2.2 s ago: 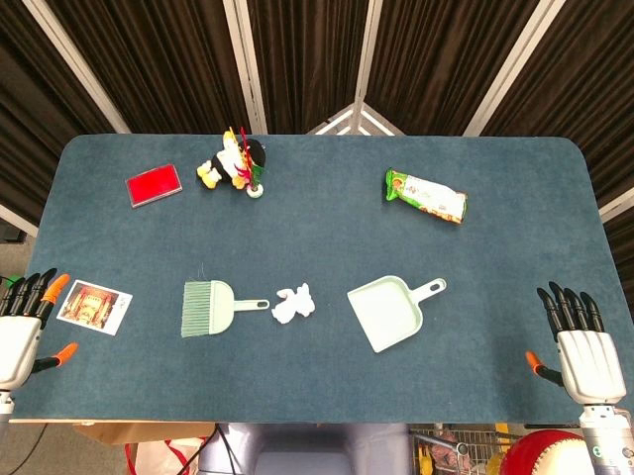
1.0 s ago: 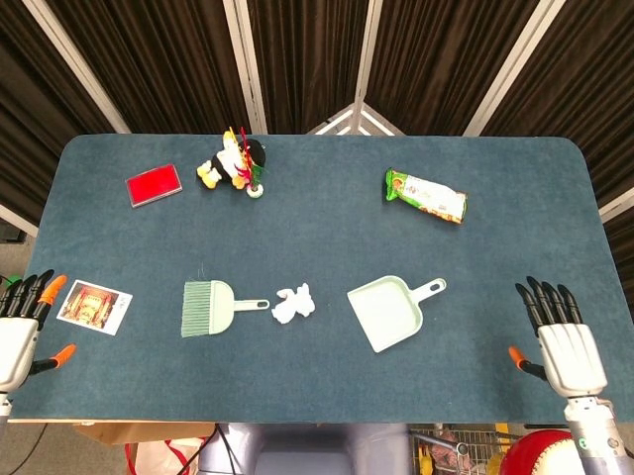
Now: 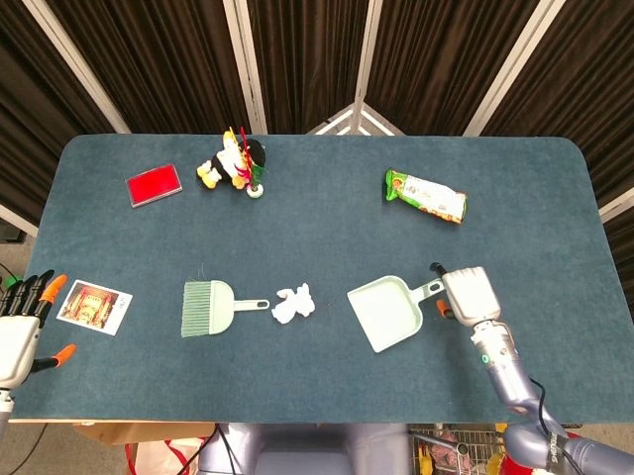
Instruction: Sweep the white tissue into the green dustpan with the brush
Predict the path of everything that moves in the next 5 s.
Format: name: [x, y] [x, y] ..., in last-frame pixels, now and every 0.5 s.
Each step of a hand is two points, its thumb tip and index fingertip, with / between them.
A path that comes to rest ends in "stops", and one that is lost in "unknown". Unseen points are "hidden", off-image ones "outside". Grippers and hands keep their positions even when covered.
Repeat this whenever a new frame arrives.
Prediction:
green dustpan: [390, 312] [390, 312] [390, 312] [391, 315] [392, 314] [392, 314] [392, 315] [392, 315] [398, 307] [402, 299] [403, 295]
left robot hand: [74, 346]/[64, 276] [73, 346]/[62, 277] [73, 345]/[62, 276] [73, 345]/[62, 275] [73, 345]/[62, 275] [74, 345]/[63, 275] [75, 345]/[64, 275] [80, 340]/[72, 274] [106, 315]/[108, 263] [165, 304]/[169, 267] [221, 304]/[224, 279]
right robot hand: [439, 302]/[433, 267] [438, 303]/[429, 277] [440, 308]/[431, 285] [437, 320]/[428, 298] [440, 326]/[432, 301] [442, 329]/[430, 293] [439, 329]/[431, 300] [437, 324]/[430, 297] [440, 312]/[433, 287] [442, 304]/[436, 279] [443, 300]/[437, 275]

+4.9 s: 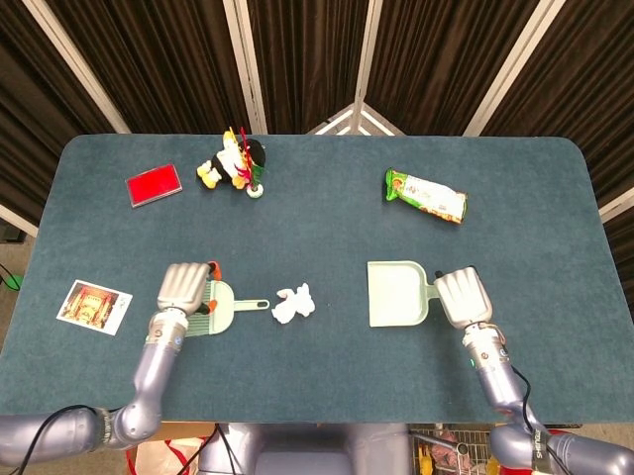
green hand brush: [218, 308] [218, 308] [217, 309] [230, 304] [247, 301] [265, 299] [295, 293] [328, 292] [354, 290] [361, 289] [338, 268]
green dustpan: [404, 294] [399, 300] [400, 300] [394, 305] [386, 305] [379, 297] [376, 294] [376, 297] [375, 301] stops
crumpled white tissue: [293, 304] [293, 304] [293, 304] [293, 304] [293, 304] [294, 304] [309, 305] [337, 307] [363, 310] [376, 314] [376, 314]
left robot hand: [215, 302]/[218, 276] [247, 314]/[251, 293] [251, 316]/[254, 300] [262, 309]/[264, 293] [278, 305]/[279, 289] [294, 303]/[295, 289] [323, 295]/[325, 281] [354, 289]/[354, 274] [375, 284]/[375, 268] [373, 272]/[373, 256] [337, 254]/[340, 243]
right robot hand: [444, 300]/[438, 274] [438, 303]/[432, 277] [440, 305]/[434, 279] [432, 306]/[426, 281] [423, 304]/[416, 279] [414, 298]/[410, 272] [411, 296]/[407, 270] [411, 298]/[406, 273] [410, 302]/[405, 277] [411, 304]/[406, 280] [413, 305]/[405, 271]

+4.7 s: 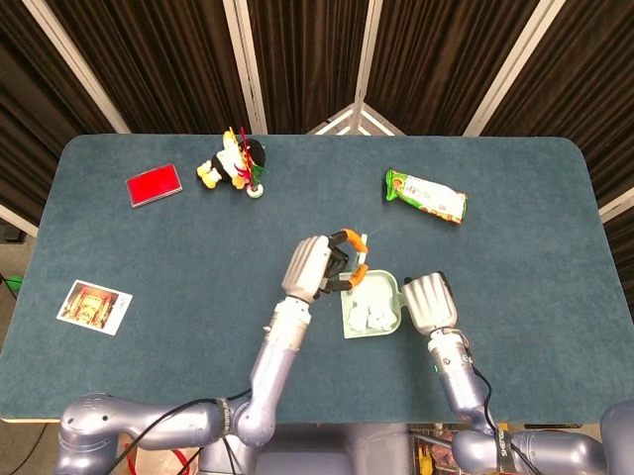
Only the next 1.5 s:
green hand brush: [359, 289] [324, 254] [317, 248] [317, 248]
left robot hand: [366, 266]/[366, 250] [318, 246]/[323, 239] [285, 244]/[289, 240] [195, 294]/[194, 239]
right robot hand: [412, 305]/[407, 280] [413, 305]/[403, 264] [423, 302]/[410, 255] [459, 303]/[448, 249]

